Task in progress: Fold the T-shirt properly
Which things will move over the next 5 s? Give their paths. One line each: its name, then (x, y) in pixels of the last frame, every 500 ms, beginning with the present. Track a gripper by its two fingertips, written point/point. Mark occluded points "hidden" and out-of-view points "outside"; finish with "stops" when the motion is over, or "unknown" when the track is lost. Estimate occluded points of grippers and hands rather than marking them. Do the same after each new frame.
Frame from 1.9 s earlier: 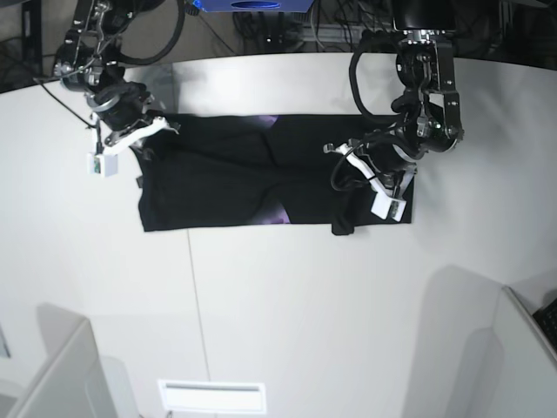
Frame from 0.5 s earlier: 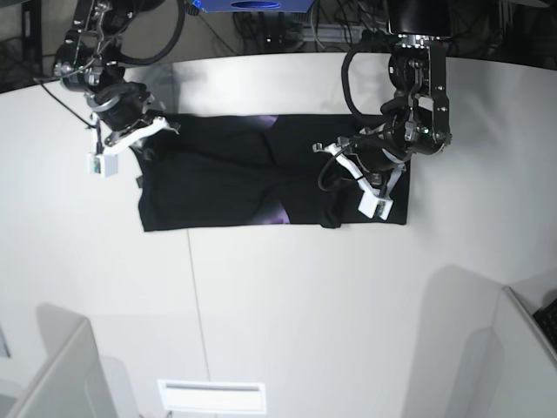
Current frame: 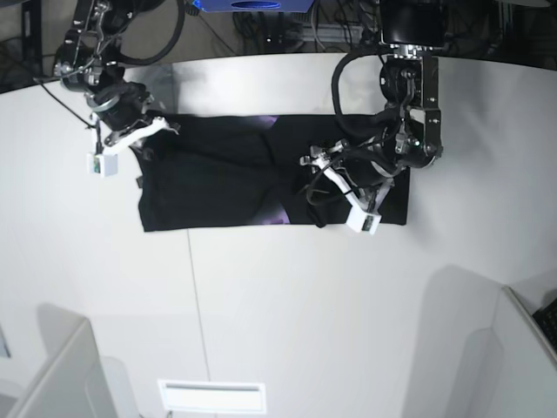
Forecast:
black T-shirt with sun print: (273, 171) (273, 171) (273, 171) (273, 171) (273, 171) (270, 173) (266, 175) (293, 174) (314, 174) (320, 174) (325, 173)
robot's left gripper: (321, 200)/(293, 193) (342, 213)/(312, 206) (510, 147)/(510, 147) (510, 136)/(509, 136) (487, 141)/(487, 141) (434, 162)/(433, 162) (392, 166)/(392, 166) (392, 171)/(392, 171) (401, 171)/(401, 171) (390, 171)/(390, 171) (392, 169)/(392, 169)
robot's right gripper: (157, 165)/(157, 165) (143, 175)/(143, 175) (165, 212)/(132, 208) (152, 201)/(127, 188) (188, 191)/(161, 183) (174, 183)/(171, 182) (173, 194)/(170, 195) (232, 201)/(228, 202) (291, 192)/(287, 194) (317, 196)/(313, 198) (340, 188)/(336, 190)

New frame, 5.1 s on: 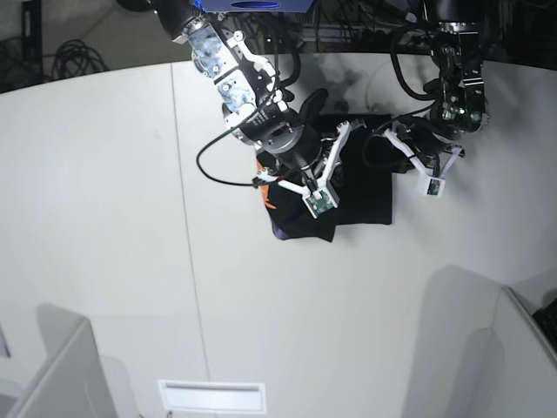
black T-shirt with sun print: (326, 173) (328, 173) (330, 173) (331, 172) (332, 172) (337, 170) (341, 169) (344, 166) stops
robot's left gripper: (392, 168)/(392, 168) (392, 168)/(392, 168) (449, 147)/(449, 147) (497, 133)/(497, 133) (497, 140)/(497, 140) (498, 136)/(497, 136) (498, 136)/(498, 136) (498, 137)/(498, 137) (478, 142)/(478, 142) (471, 161)/(440, 160) (415, 166)/(387, 165)
robot's right gripper: (341, 188)/(337, 190) (364, 185)/(360, 187) (364, 183)/(360, 185) (362, 194)/(359, 196) (361, 188)/(357, 189) (380, 175)/(352, 185) (399, 169)/(373, 182) (435, 171)/(409, 187) (341, 208)/(340, 208) (264, 203)/(264, 203) (249, 189)/(249, 189)

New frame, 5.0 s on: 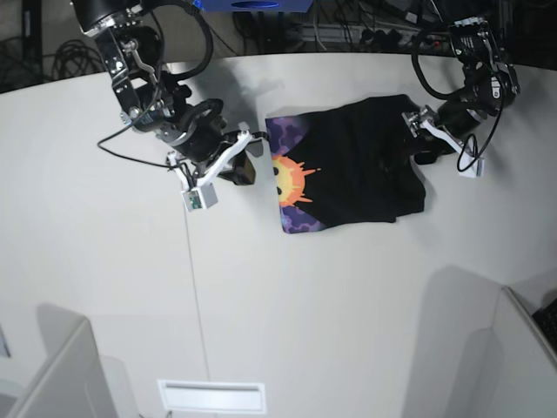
black T-shirt with sun print: (346, 165) (346, 165) (321, 160) (298, 156) (280, 159) (271, 157) (267, 163) (268, 169) stops
robot's left gripper: (415, 166)/(387, 165) (385, 175)/(364, 175) (360, 176)/(355, 174) (317, 182)/(313, 176) (284, 189)/(282, 182) (261, 184)/(261, 176) (259, 191)/(259, 184) (257, 205)/(258, 184) (250, 292)/(239, 249) (385, 236)/(385, 235) (407, 134)/(407, 134)
robot's right gripper: (249, 189)/(249, 189) (228, 182)/(228, 182) (159, 171)/(159, 171) (125, 149)/(125, 149) (110, 130)/(110, 130) (115, 121)/(115, 121) (115, 125)/(115, 125) (115, 125)/(115, 125) (115, 124)/(115, 124) (118, 135)/(118, 135) (125, 107)/(124, 107)

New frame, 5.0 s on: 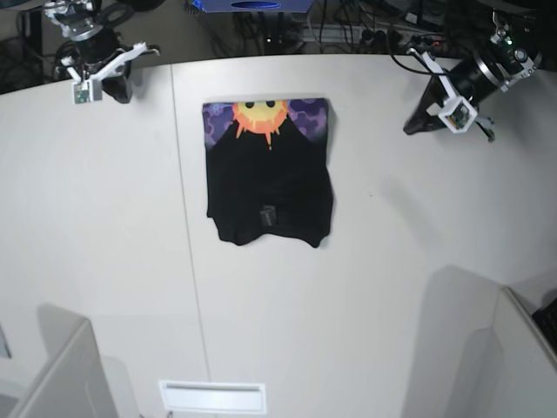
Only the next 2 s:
robot's left gripper: (407, 134)/(407, 134) (386, 43)/(386, 43) outside outside outside
robot's right gripper: (125, 107)/(124, 107) (123, 47)/(123, 47) outside outside (214, 6)/(214, 6)

